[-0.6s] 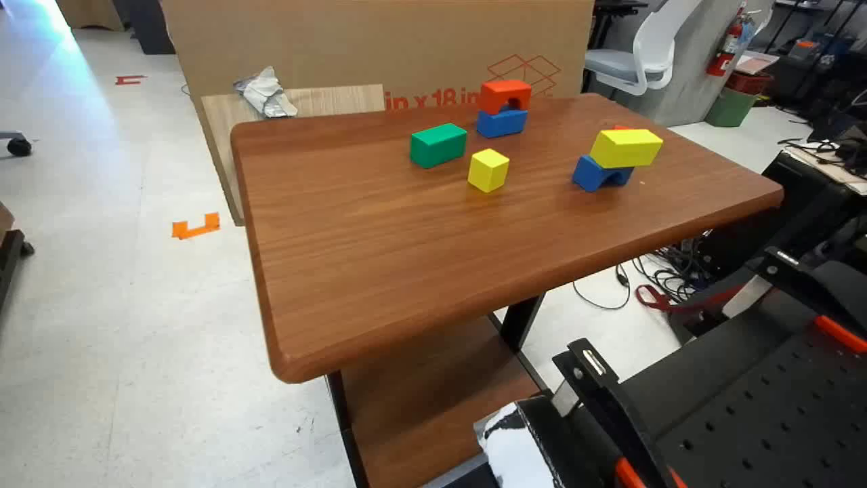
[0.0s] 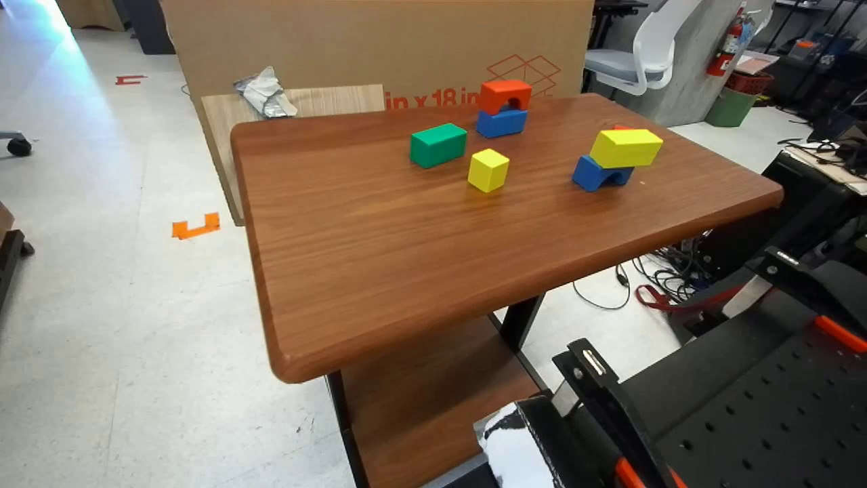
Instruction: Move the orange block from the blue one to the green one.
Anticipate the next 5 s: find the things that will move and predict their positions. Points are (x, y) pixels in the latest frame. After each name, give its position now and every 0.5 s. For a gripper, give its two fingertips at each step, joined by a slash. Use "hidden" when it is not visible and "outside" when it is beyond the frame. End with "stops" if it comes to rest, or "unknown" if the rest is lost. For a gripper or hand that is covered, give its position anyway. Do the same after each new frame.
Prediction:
black two-finger gripper: outside outside outside outside outside outside outside outside (495, 62)/(554, 59) (484, 85)/(538, 81) (489, 104)/(533, 99)

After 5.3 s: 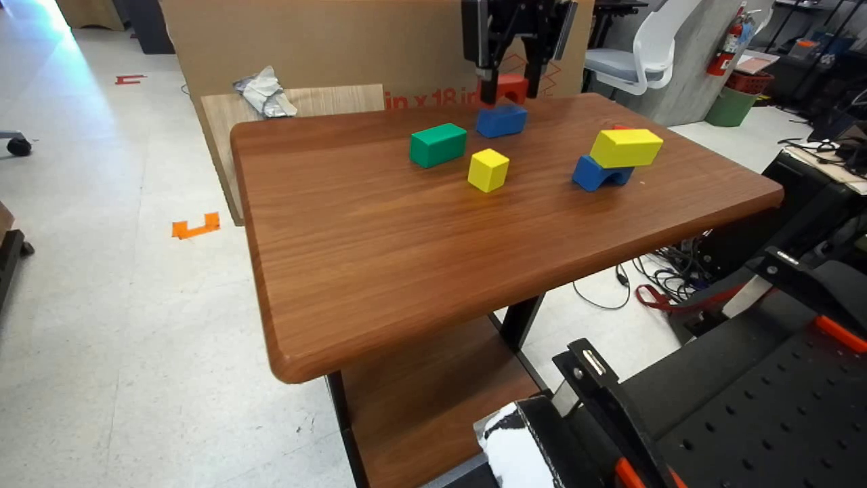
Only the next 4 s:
orange arch block: (503, 91) (468, 63) (465, 86) (466, 102) (462, 107) (453, 110) (443, 112) (437, 114) (436, 116)
black two-finger gripper: (488, 102)/(531, 96) (453, 76)/(499, 71) (449, 102)/(498, 93) (451, 120)/(500, 107) (449, 126)/(495, 111) (440, 129)/(484, 114) (431, 132)/(473, 118) (424, 135)/(467, 119) (421, 135)/(478, 115)

